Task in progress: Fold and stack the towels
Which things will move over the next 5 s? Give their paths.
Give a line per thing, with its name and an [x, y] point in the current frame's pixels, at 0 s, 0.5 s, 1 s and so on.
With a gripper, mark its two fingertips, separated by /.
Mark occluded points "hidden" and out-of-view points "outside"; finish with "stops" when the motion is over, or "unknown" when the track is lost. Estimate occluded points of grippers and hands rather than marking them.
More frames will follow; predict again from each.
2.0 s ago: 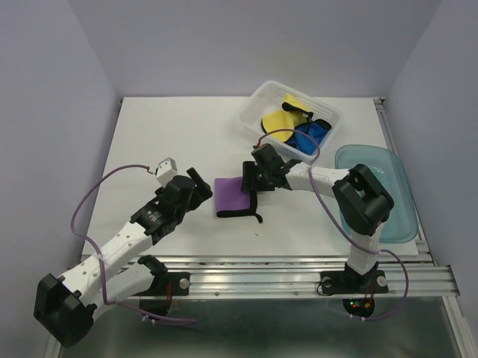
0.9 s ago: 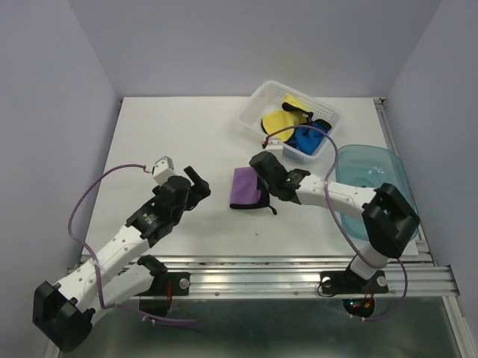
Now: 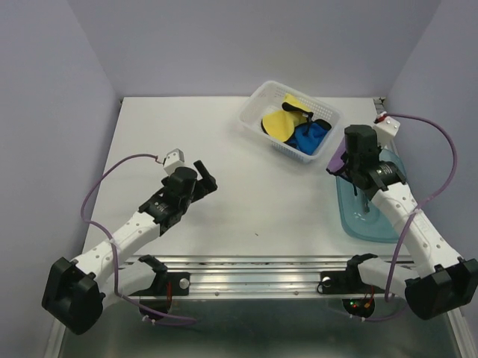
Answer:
purple towel: [344, 159] [358, 173] [357, 177] [355, 187] [355, 191] [359, 196] stops
yellow and dark grey towel: [286, 118] [286, 118] [286, 118] [286, 118] [286, 118] [286, 118] [286, 118] [286, 118] [285, 117] [270, 114] [199, 147]
robot's left gripper: [192, 188]/[213, 178] [193, 186]/[214, 176] [195, 187]/[215, 178] [195, 188]/[216, 178] [196, 188]/[217, 179] [198, 188]/[218, 179] [196, 185]/[217, 177] [183, 165]/[205, 154] [184, 167]/[206, 157] [183, 168]/[205, 157] [165, 182]/[185, 168]
robot's right gripper: [357, 150]/[357, 151] [370, 163]/[371, 163] [370, 168]/[371, 168] [370, 179]/[370, 179] [370, 187]/[370, 188] [369, 183]/[377, 208] [335, 145]/[358, 159] [292, 120]/[315, 113] [301, 106]/[301, 106] [292, 65]/[292, 65] [227, 94]/[227, 94]

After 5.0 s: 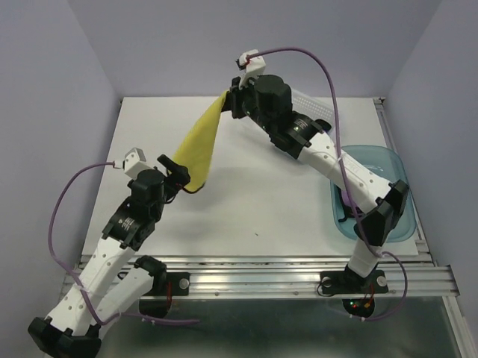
yellow and dark grey towel: [199, 147] [232, 163] [232, 163] [232, 163] [232, 163] [233, 164] [233, 166] [223, 158] [229, 182] [230, 202] [230, 207]
robot's left gripper: [165, 183]/[185, 168] [174, 198]/[193, 184] [193, 175]/[212, 163] [204, 164]/[216, 158] [210, 164]/[210, 164] [209, 164]/[209, 164] [208, 161]/[208, 161] [186, 121]/[186, 121] [184, 218]/[197, 207] [184, 185]/[203, 172] [209, 163]/[230, 163]
robot's right gripper: [227, 94]/[227, 94] [277, 184]/[297, 180] [271, 179]/[294, 178] [268, 176]/[291, 182] [263, 176]/[284, 184] [263, 175]/[280, 182] [268, 173]/[268, 173] [255, 125]/[255, 125] [277, 188]/[286, 190] [277, 195]/[300, 198] [277, 196]/[300, 199]

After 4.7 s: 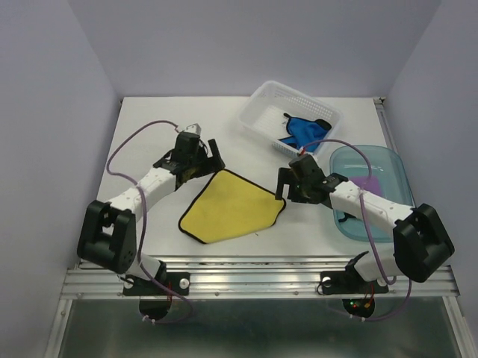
yellow and dark grey towel: [230, 207] [230, 207] [230, 207] [230, 207] [230, 207] [229, 208] [229, 209] [230, 209] [236, 198] [246, 186] [238, 206]
robot's left gripper: [202, 171]/[223, 165] [210, 165]/[230, 167] [209, 167]/[226, 170] [212, 168]/[223, 170] [219, 170]/[219, 170] [218, 172]/[218, 172] [217, 172]/[217, 172] [217, 173]/[217, 173] [211, 158]/[211, 158] [213, 172]/[213, 172] [209, 172]/[209, 172]
robot's right gripper: [276, 195]/[300, 198] [276, 197]/[300, 199] [276, 198]/[299, 200] [275, 198]/[299, 200] [275, 197]/[298, 199] [278, 199]/[293, 200] [279, 198]/[287, 198] [282, 200]/[282, 200] [279, 175]/[279, 175] [284, 173]/[284, 173] [277, 168]/[277, 168]

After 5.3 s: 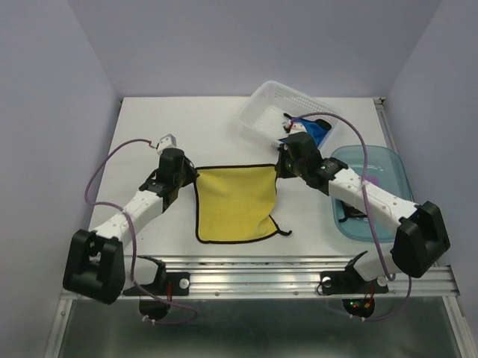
yellow and dark grey towel: [236, 204] [237, 185] [231, 178] [229, 180] [231, 189] [233, 195] stops
robot's left gripper: [195, 170]/[195, 170] [193, 156]/[193, 156] [185, 154]/[185, 154] [183, 159]/[183, 159] [187, 172]/[187, 172] [193, 190]/[193, 190] [195, 195]/[195, 195] [196, 200]/[196, 200] [190, 204]/[207, 194] [184, 212]/[202, 199] [188, 210]/[197, 203]
robot's right gripper: [277, 166]/[277, 166] [271, 142]/[271, 142] [265, 135]/[265, 135] [255, 138]/[255, 138] [261, 154]/[261, 154] [268, 167]/[268, 167] [267, 175]/[267, 175] [269, 182]/[269, 182] [269, 192]/[284, 188] [262, 190]/[284, 185] [263, 190]/[283, 189]

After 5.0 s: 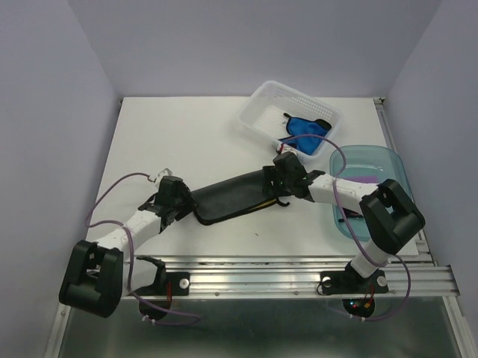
robot's left gripper: [188, 209]/[197, 203] [195, 203]/[195, 203] [200, 202]/[200, 202] [210, 202]/[210, 202] [213, 203]/[213, 202] [213, 203]/[214, 203] [213, 203]/[213, 203] [211, 204]/[212, 203] [202, 203]/[210, 198] [199, 197]/[214, 189] [206, 194]/[210, 192]
robot's right gripper: [263, 190]/[283, 189] [268, 192]/[279, 192] [277, 193]/[277, 193] [275, 192]/[275, 192] [245, 198]/[245, 198] [224, 207]/[224, 207] [217, 209]/[217, 209] [217, 211]/[218, 211] [210, 207]/[226, 202] [220, 186]/[243, 181] [237, 186]/[239, 186]

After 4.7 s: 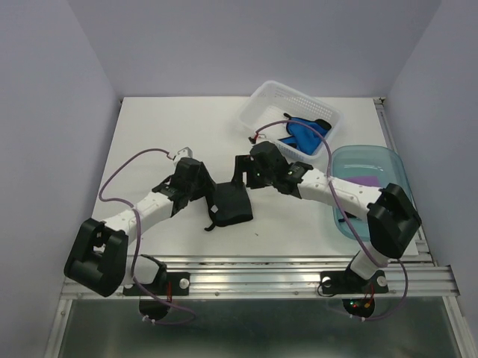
yellow and dark grey towel: [229, 204] [229, 203] [229, 203] [229, 202] [229, 202] [230, 202] [233, 201] [275, 184] [307, 175] [329, 168] [329, 172]
robot's left gripper: [203, 190]/[215, 184] [207, 194]/[211, 192] [211, 188]/[215, 187] [204, 181]/[222, 175] [194, 185]/[215, 178] [192, 187]/[214, 180] [188, 187]/[210, 179] [186, 185]/[208, 177] [191, 169]/[214, 162] stops
robot's right gripper: [232, 182]/[250, 180] [239, 197]/[240, 197] [243, 211]/[244, 211] [240, 199]/[255, 196] [238, 196]/[254, 194] [236, 201]/[246, 199] [248, 198]/[248, 198] [284, 180]/[284, 179] [324, 169]/[325, 169] [348, 165]/[349, 165] [336, 172]/[336, 172]

